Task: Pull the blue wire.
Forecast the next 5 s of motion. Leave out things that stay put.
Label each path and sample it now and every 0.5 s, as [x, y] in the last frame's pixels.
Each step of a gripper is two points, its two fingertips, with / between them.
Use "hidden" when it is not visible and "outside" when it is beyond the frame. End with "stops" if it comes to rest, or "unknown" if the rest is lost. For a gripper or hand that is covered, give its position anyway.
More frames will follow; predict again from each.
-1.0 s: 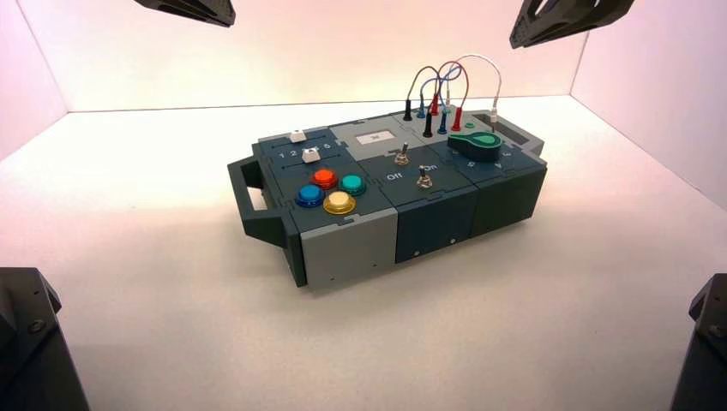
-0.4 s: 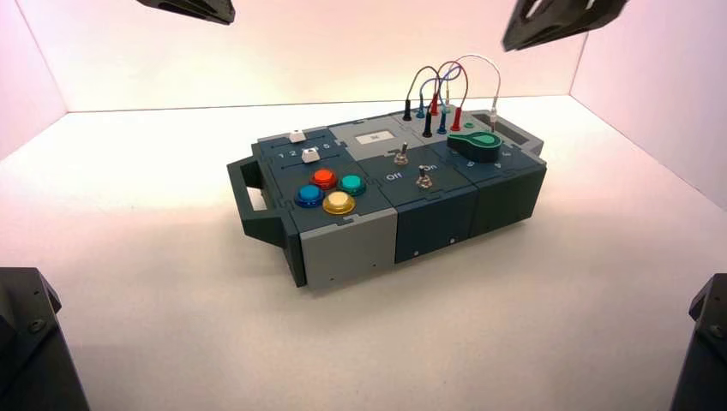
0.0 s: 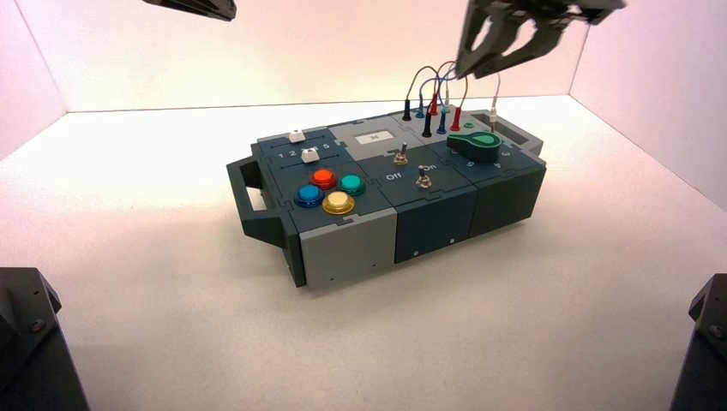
left gripper: [229, 20]/[235, 16] [229, 7]/[235, 4] [228, 2]/[233, 0] outside outside outside outside outside outside outside outside
right gripper: [457, 76]/[461, 78] [442, 103]/[454, 104] [441, 107]/[452, 109] [449, 105]/[460, 106] [442, 112]/[454, 113] [438, 116]/[450, 118] [434, 121]/[447, 122] [433, 123]/[443, 124] [437, 123]/[442, 124] [438, 121]/[443, 123] [438, 93]/[442, 94]

